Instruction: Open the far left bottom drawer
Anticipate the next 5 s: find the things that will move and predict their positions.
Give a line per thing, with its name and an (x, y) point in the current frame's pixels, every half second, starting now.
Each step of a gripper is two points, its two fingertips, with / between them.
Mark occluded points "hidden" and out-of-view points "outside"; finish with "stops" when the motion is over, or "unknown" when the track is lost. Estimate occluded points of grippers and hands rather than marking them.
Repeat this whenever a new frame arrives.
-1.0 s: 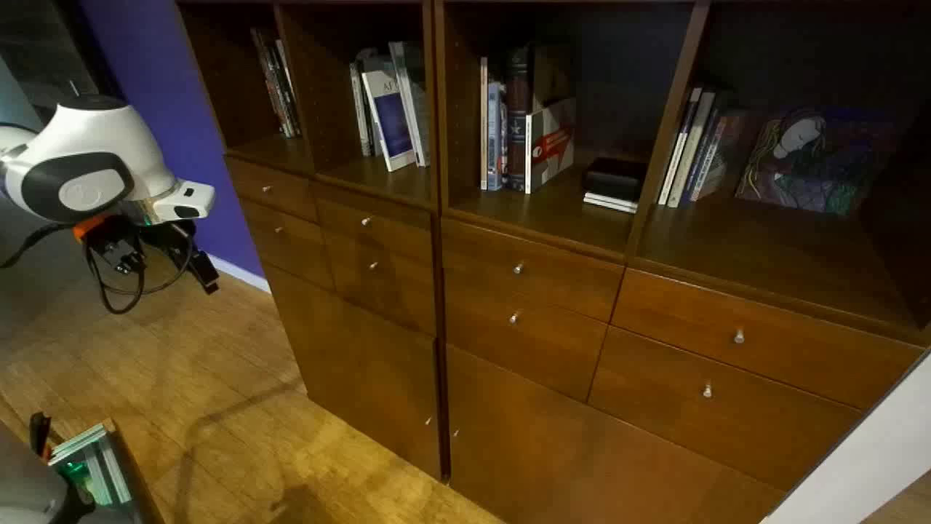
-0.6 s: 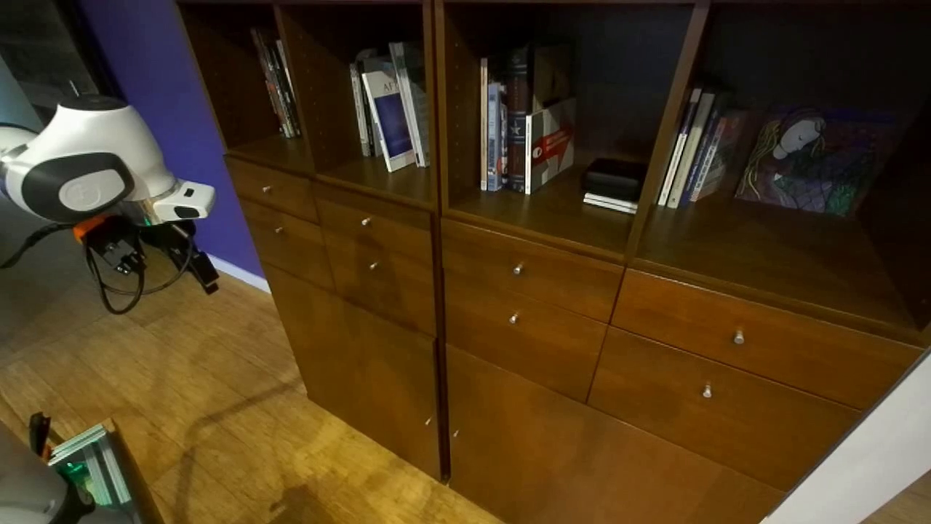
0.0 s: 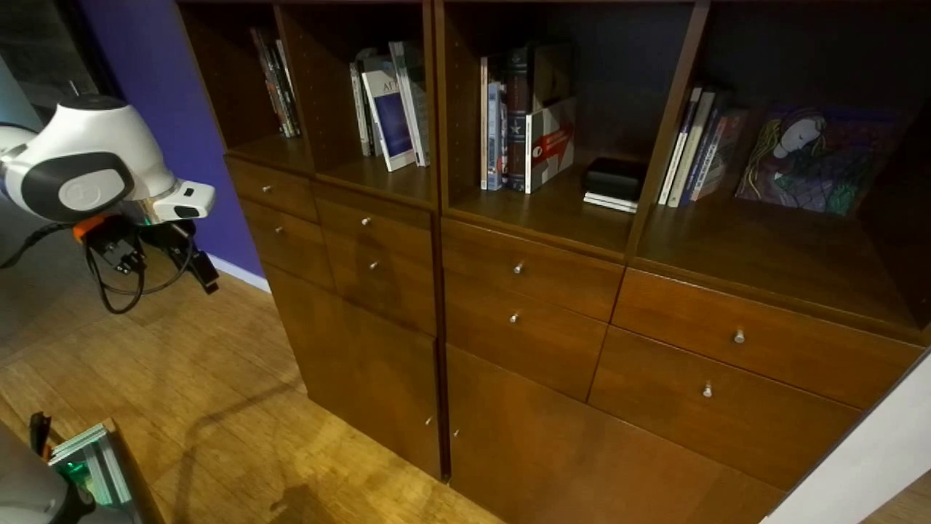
gripper: (212, 290)/(187, 271) (212, 290)/(187, 271) (212, 271)/(186, 256) (214, 199)/(189, 195) (252, 185)/(230, 178) (254, 187)/(233, 179) (254, 196)/(232, 189) (264, 218)/(242, 211) (277, 231)/(256, 224) (286, 234)/(266, 226) (283, 233)/(273, 229)

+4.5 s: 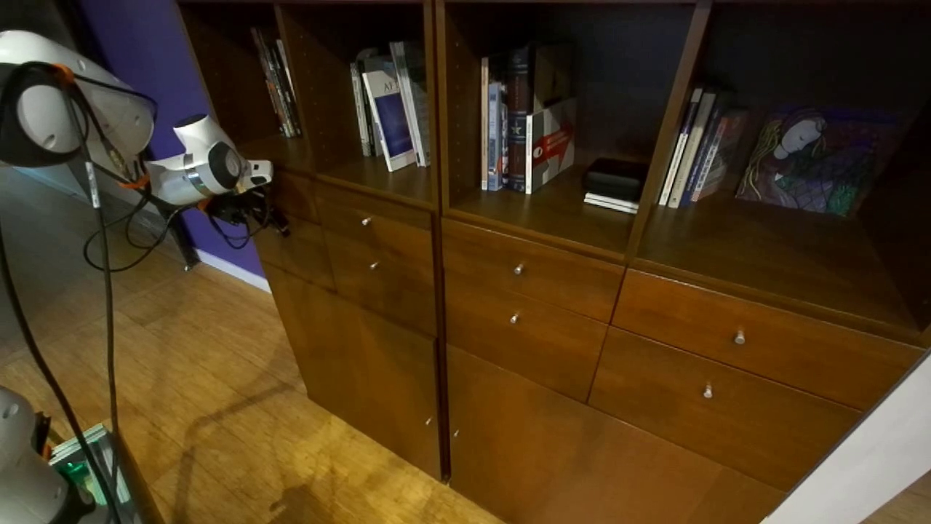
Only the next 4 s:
wooden drawer with metal knob: (288, 245) (286, 246) (285, 247) (281, 249) (270, 255) (259, 261) (250, 265) stops
gripper: (285, 234)/(266, 226) (284, 234)/(273, 229) (280, 233)/(277, 232) (274, 235)/(271, 234) (251, 246)/(248, 245) (218, 263)/(215, 262) (200, 272)/(196, 271) (173, 291)/(158, 285) (171, 262)/(148, 253)

